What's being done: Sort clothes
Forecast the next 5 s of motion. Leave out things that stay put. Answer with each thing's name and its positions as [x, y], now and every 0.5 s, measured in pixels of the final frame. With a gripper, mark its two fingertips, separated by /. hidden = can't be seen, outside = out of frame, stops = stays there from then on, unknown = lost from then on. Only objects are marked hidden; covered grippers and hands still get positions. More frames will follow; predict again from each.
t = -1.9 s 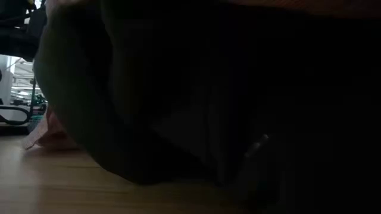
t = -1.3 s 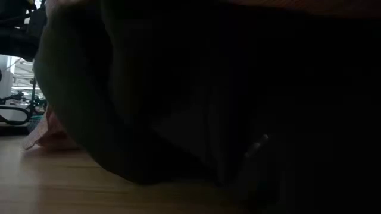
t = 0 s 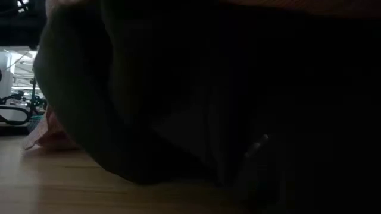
pink garment: [161, 59] [161, 59] [161, 59] [161, 59] [161, 57] [161, 55] [161, 52] [163, 44] [184, 26] [241, 1] hidden
olive green hoodie: [219, 102] [219, 102] [219, 102] [219, 102] [220, 101] [220, 99] [221, 98] [222, 94] [219, 98] stops

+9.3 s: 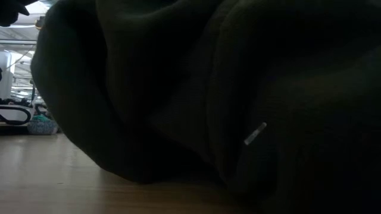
olive green hoodie: [218, 98] [217, 98] [214, 99] [210, 101] [207, 102] stops

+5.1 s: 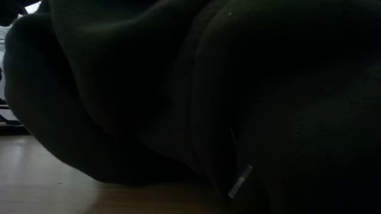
olive green hoodie: [207, 102] [207, 102] [207, 93] [201, 87] [208, 73] [229, 64] [253, 57] [278, 49] [261, 48] [233, 55] [232, 55]

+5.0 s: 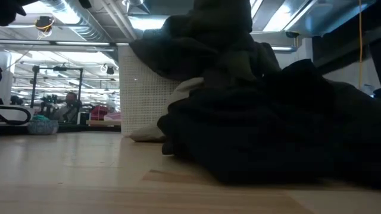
olive green hoodie: [232, 55] [231, 55] [231, 55] [231, 54] [224, 47] [213, 41] [208, 44] [206, 45] [214, 45] [220, 47] [220, 48]
right gripper: outside outside [285, 65]/[294, 62] [298, 96]/[313, 99] [280, 61]/[286, 63] [249, 23]/[256, 25] [239, 36]/[251, 39] [225, 26]/[253, 42] outside [285, 46]/[298, 58] [287, 45]/[304, 57]

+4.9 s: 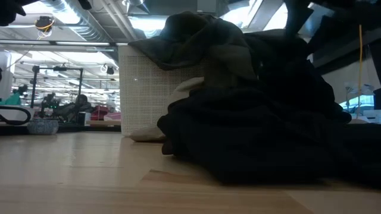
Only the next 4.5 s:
olive green hoodie: [220, 48] [220, 48] [217, 45] [208, 45] [205, 46] [205, 46] [205, 46] [204, 46] [204, 45] [197, 42]
right gripper: [286, 43]/[304, 55] [291, 52]/[305, 65] [278, 29]/[285, 33] [240, 24]/[245, 25] [233, 28]/[241, 31] outside [257, 25]/[264, 22] [240, 66]/[248, 67] [233, 58]/[240, 61] [216, 34]/[221, 38]

